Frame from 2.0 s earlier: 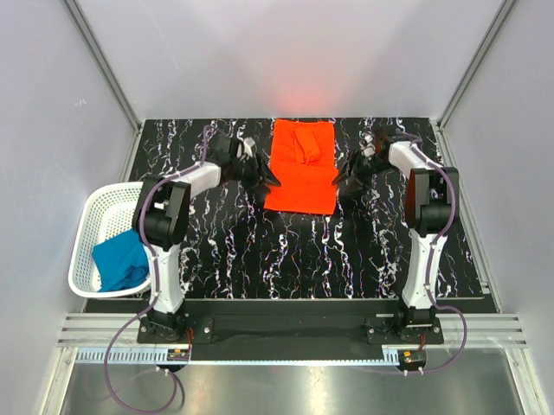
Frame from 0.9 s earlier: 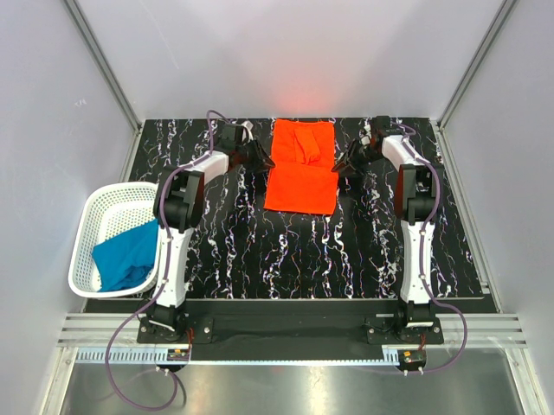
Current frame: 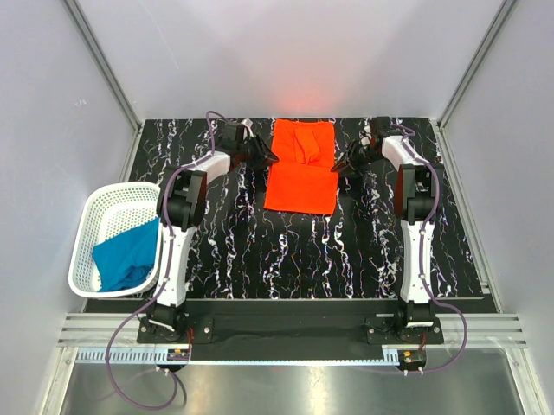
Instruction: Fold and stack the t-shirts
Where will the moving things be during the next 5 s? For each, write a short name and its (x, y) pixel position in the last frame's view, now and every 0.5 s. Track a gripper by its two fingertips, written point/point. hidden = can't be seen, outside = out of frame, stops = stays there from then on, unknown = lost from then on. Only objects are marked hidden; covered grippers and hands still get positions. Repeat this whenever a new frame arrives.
orange t-shirt: (302, 168) (302, 167) (299, 163) (300, 162) (301, 160) (301, 160) (302, 160) (302, 161) (302, 160) (304, 157) (306, 154)
robot's left gripper: (271, 163)/(277, 159) (274, 159)/(274, 159) (265, 151)/(265, 151) (268, 154)/(270, 153) (263, 154)/(272, 147) (272, 168)/(278, 165) (275, 191)/(279, 188) (275, 192)/(280, 189) (279, 176)/(284, 171) (285, 157)/(288, 152) (278, 158)/(282, 152)
robot's right gripper: (332, 171)/(337, 176) (335, 170)/(335, 170) (334, 168)/(334, 168) (332, 157)/(333, 158) (335, 151)/(344, 160) (334, 158)/(340, 163) (312, 199)/(312, 199) (324, 193)/(326, 195) (322, 172)/(325, 175) (322, 161)/(323, 163) (325, 150)/(326, 154)

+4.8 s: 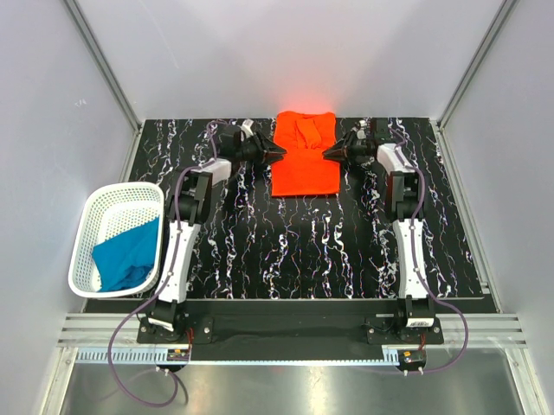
orange t-shirt: (306, 154) (306, 155) (304, 156) (300, 177) (302, 193) (302, 193) (302, 193) (302, 193) (305, 196) (305, 207) (299, 233)
robot's left gripper: (282, 156)/(285, 151) (286, 160)/(290, 155) (282, 190)/(286, 185) (281, 219)/(286, 214) (263, 229)/(274, 222) (257, 246)/(264, 235) (263, 247)/(267, 235) (265, 241)/(267, 232) (268, 235)/(268, 235) (264, 238)/(264, 238) (254, 267)/(254, 267)
robot's right gripper: (324, 154)/(325, 158) (327, 151)/(329, 156) (322, 189)/(324, 193) (323, 213)/(326, 217) (330, 220)/(339, 231) (333, 245)/(341, 257) (331, 240)/(335, 252) (330, 234)/(333, 246) (330, 240)/(330, 240) (336, 253)/(336, 253) (334, 282)/(334, 282)

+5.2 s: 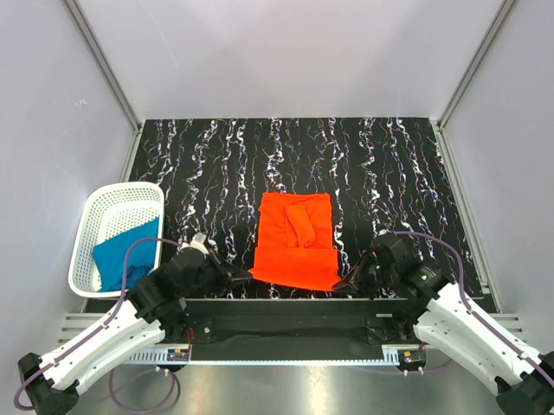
orange t-shirt: (296, 243) (295, 243) (293, 236) (292, 230) (294, 225) (293, 211) (293, 201) (293, 202) (290, 207) (282, 215) (282, 215)
robot's left gripper: (251, 274)/(251, 274) (248, 276)/(248, 276) (251, 235)/(251, 235) (255, 211)/(255, 211) (263, 196)/(263, 196) (265, 174)/(265, 174) (270, 173)/(284, 162) (257, 176)/(272, 170) (275, 191)/(292, 186) (281, 198)/(296, 199) (286, 194)/(302, 195)
robot's right gripper: (334, 289)/(334, 289) (335, 290)/(335, 290) (330, 259)/(330, 259) (329, 236)/(329, 236) (334, 223)/(334, 223) (332, 197)/(335, 202) (341, 181)/(348, 192) (340, 187)/(344, 192) (322, 221)/(324, 224) (328, 223)/(336, 230) (327, 218)/(334, 225)

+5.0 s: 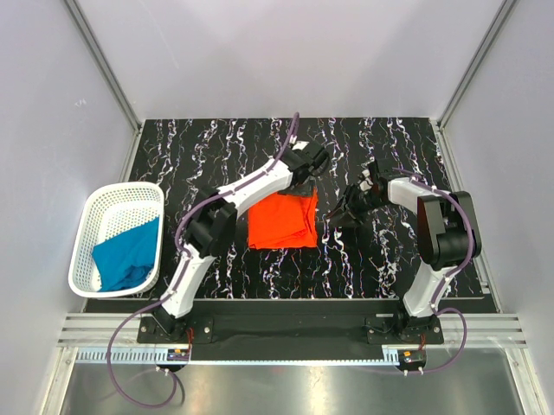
robot's left gripper: (286, 194)/(302, 195) (292, 196)/(301, 196) (292, 202)/(296, 203) (295, 198)/(295, 198) (295, 200)/(295, 200) (298, 204)/(298, 204) (308, 205)/(308, 205) (309, 211)/(309, 211) (311, 209)/(314, 209) (299, 205)/(318, 205) (306, 232)/(323, 233)
robot's right gripper: (327, 218)/(334, 225) (326, 216)/(332, 223) (325, 211)/(331, 218) (315, 215)/(315, 215) (305, 210)/(305, 210) (304, 209)/(304, 209) (304, 209)/(304, 209) (304, 209)/(304, 209) (316, 203)/(318, 206) (324, 184)/(333, 193) (313, 189)/(322, 198)

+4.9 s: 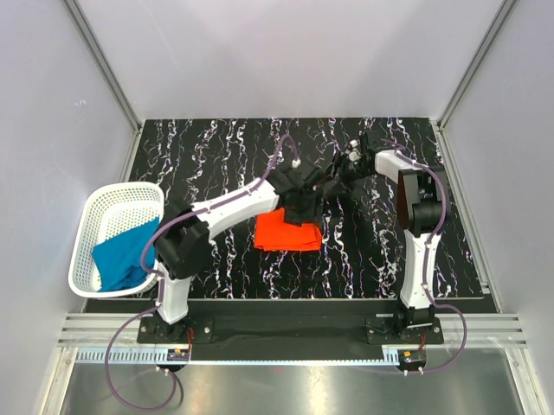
robot's left gripper: (302, 225)/(319, 226) (306, 235)/(320, 237) (309, 238)/(314, 239) (314, 241)/(315, 241) (308, 238)/(323, 241) (271, 185)/(278, 183) (271, 191)/(276, 190) (268, 196)/(275, 194) (274, 200)/(280, 198) (276, 220)/(281, 218) (277, 222)/(284, 219)
robot's right gripper: (316, 185)/(325, 195) (311, 191)/(320, 200) (311, 191)/(319, 199) (314, 193)/(314, 193) (312, 188)/(317, 193) (320, 193)/(328, 199) (307, 225)/(308, 225) (314, 231)/(317, 233) (304, 190)/(306, 193) (306, 190)/(307, 192) (305, 196)/(307, 198)

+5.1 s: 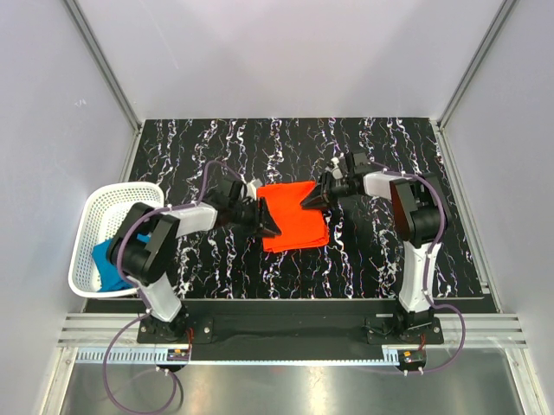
robot's left gripper: (275, 235)/(281, 233) (272, 236)/(280, 233) (274, 246)/(281, 243) (277, 248)/(283, 245) (302, 277)/(309, 275) (283, 229)/(291, 226) (277, 220)/(283, 215) (273, 220)/(278, 216) (272, 211)/(278, 206) (269, 202)/(275, 198) (269, 195)/(275, 190)
robot's right gripper: (302, 205)/(303, 207) (311, 215)/(313, 218) (310, 232)/(312, 234) (319, 242)/(321, 244) (317, 221)/(321, 224) (325, 213)/(331, 216) (290, 230)/(291, 230) (286, 244)/(287, 245) (293, 246)/(295, 247) (305, 251)/(308, 252) (318, 231)/(324, 236)

